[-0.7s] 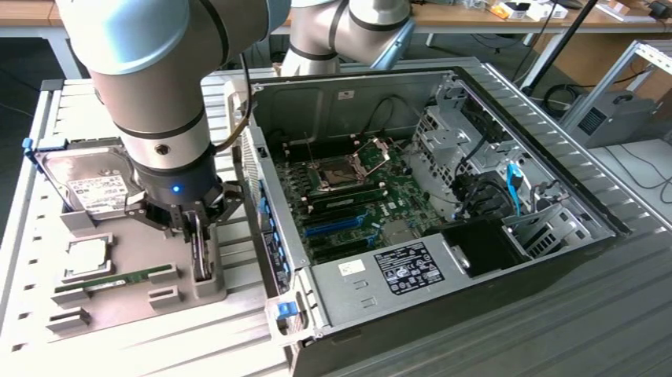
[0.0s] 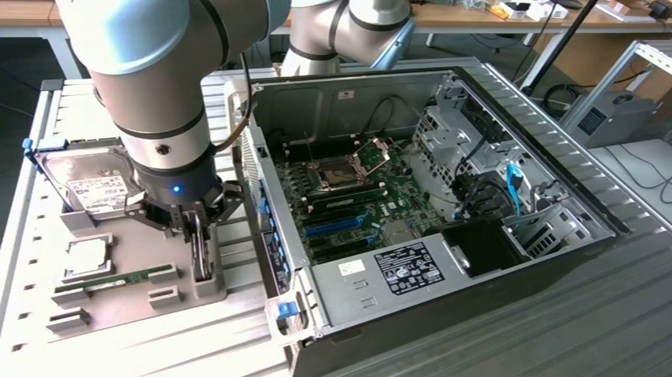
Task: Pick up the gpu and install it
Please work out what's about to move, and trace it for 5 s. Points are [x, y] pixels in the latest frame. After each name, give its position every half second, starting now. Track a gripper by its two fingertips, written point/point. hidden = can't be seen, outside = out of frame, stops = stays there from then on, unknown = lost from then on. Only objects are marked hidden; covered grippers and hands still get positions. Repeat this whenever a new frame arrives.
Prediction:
graphics card: [197, 238] [198, 238] [198, 236] [197, 230] [195, 225] [194, 220] [193, 214] [190, 203] [186, 188] [181, 173] [177, 157]
gripper: [207, 233]/[194, 235] [207, 233]/[194, 235] [207, 232]/[194, 235] [206, 229]/[193, 231] [205, 223]/[191, 225] [203, 215]/[188, 217] [200, 206]/[186, 208] [198, 195]/[182, 197] [194, 179]/[178, 182] [190, 164]/[173, 167] [187, 150]/[169, 152]

